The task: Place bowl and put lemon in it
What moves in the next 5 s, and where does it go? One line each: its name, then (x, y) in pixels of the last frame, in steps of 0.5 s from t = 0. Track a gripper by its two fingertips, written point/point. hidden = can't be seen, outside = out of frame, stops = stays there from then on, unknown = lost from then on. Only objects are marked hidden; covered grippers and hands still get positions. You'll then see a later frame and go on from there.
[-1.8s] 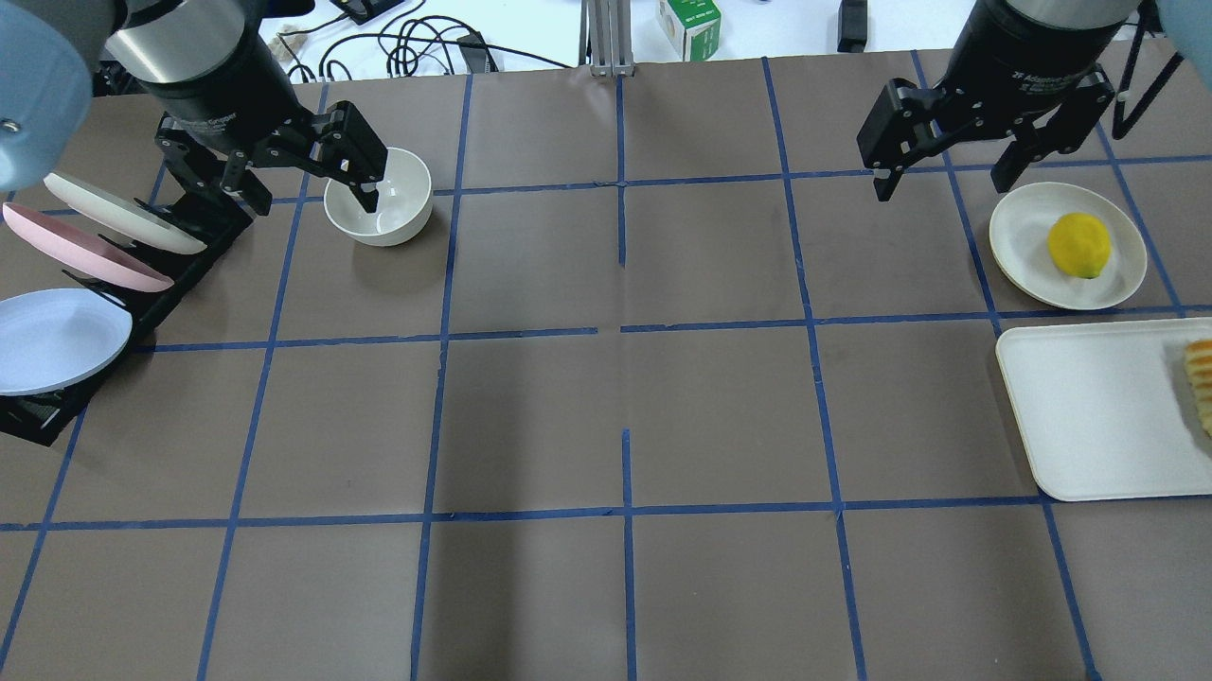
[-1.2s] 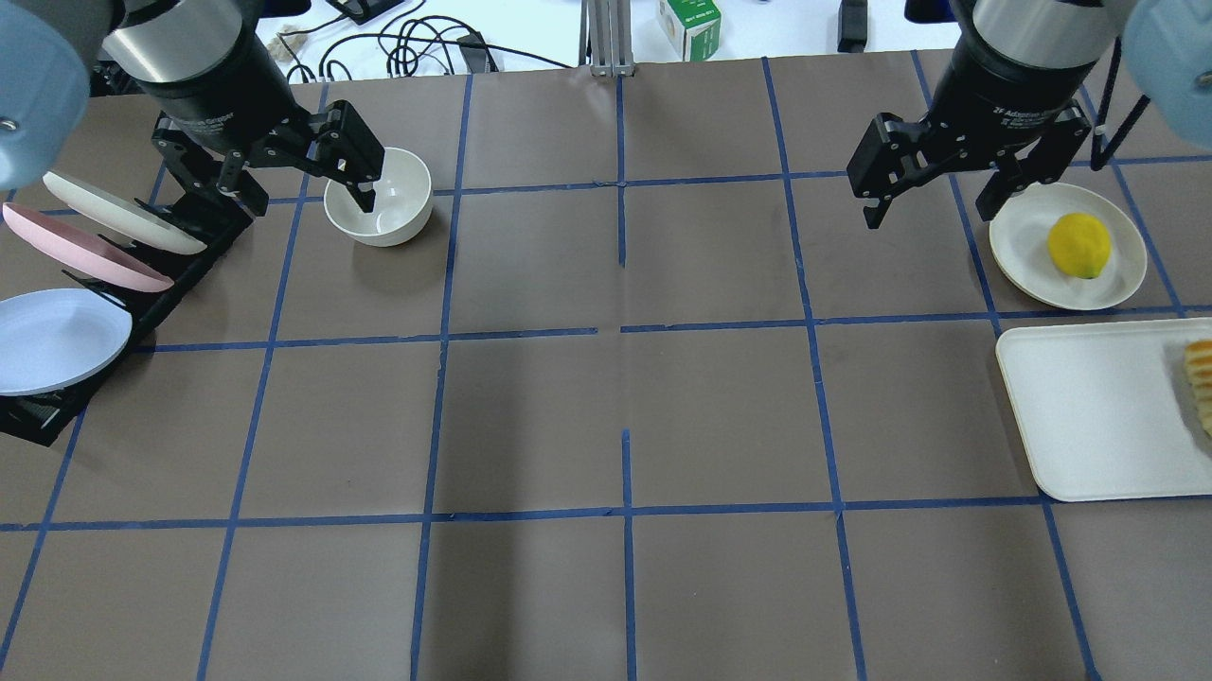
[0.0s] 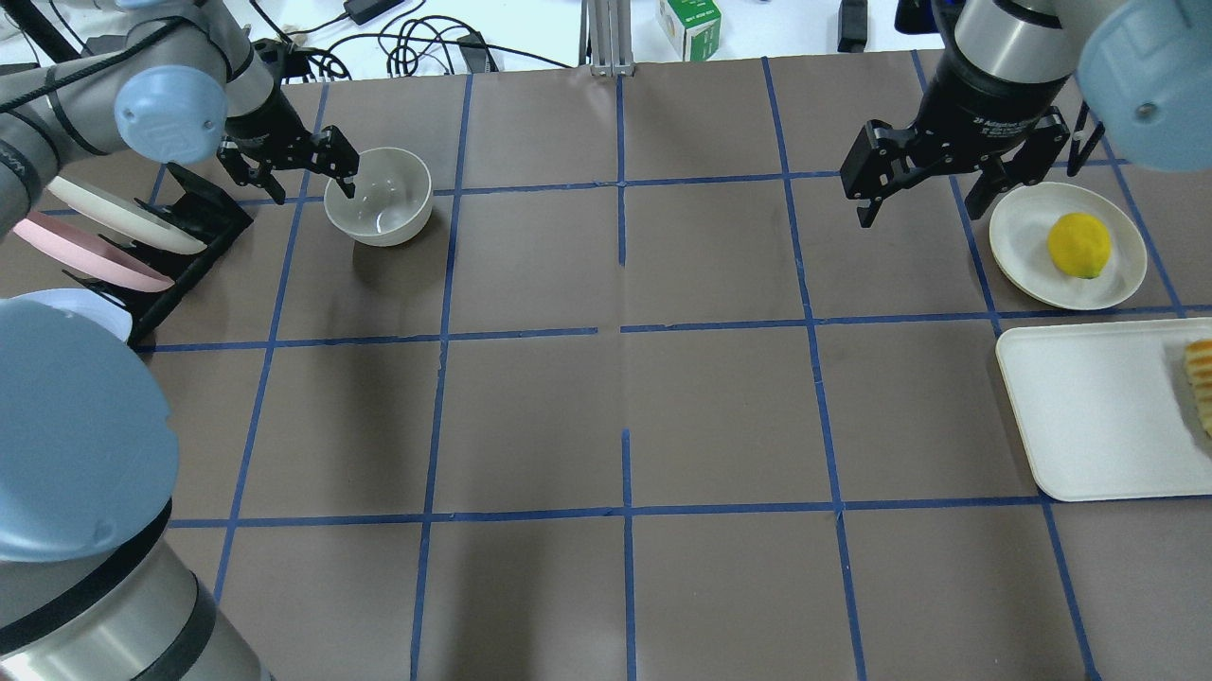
white bowl: (379, 197) (379, 197) (382, 196) (400, 189) (451, 201) (537, 242) (623, 284) (625, 288) stops
yellow lemon: (1079, 246) (1079, 246) (1079, 246) (1079, 246) (1079, 246) (1079, 246) (1079, 246) (1081, 244) (1069, 232) (989, 208) (818, 213)
robot's left gripper: (285, 198)/(348, 192) (315, 206)/(369, 201) (344, 212)/(354, 211) (350, 205)/(350, 205) (433, 203)/(433, 203) (560, 263)/(560, 263) (577, 303)/(577, 303) (575, 306)/(575, 306) (558, 309)/(579, 304) (468, 272)/(540, 264) (345, 225)/(428, 226)
robot's right gripper: (866, 219)/(966, 213) (871, 234)/(966, 225) (942, 225)/(1039, 217) (1027, 233)/(1115, 225) (1079, 229)/(1158, 217) (1062, 233)/(1135, 224) (1050, 237)/(1120, 230) (1051, 244)/(1102, 239) (1060, 230)/(1108, 227) (964, 199)/(1016, 203) (771, 211)/(823, 217)

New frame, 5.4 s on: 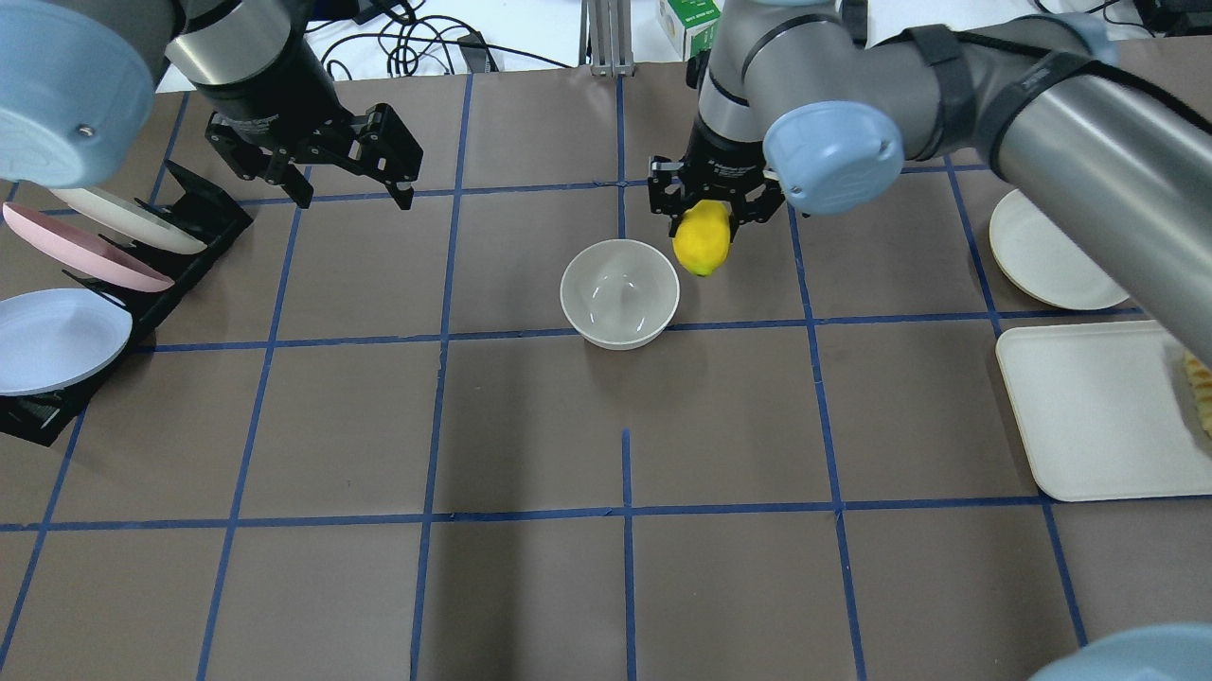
yellow lemon: (703, 236) (636, 266) (626, 285) (619, 298) stops
robot's left gripper: (314, 202)/(405, 203) (278, 204)/(371, 205) (264, 202)/(358, 200) stops
robot's right gripper: (678, 231)/(728, 236) (608, 265)/(655, 267) (601, 288)/(646, 289) (598, 294)/(641, 296) (591, 277)/(659, 280) (659, 228)/(733, 237) (799, 200)/(886, 215) (845, 208)/(945, 224) (871, 211)/(976, 222) (863, 202)/(970, 216) (869, 224)/(976, 235)

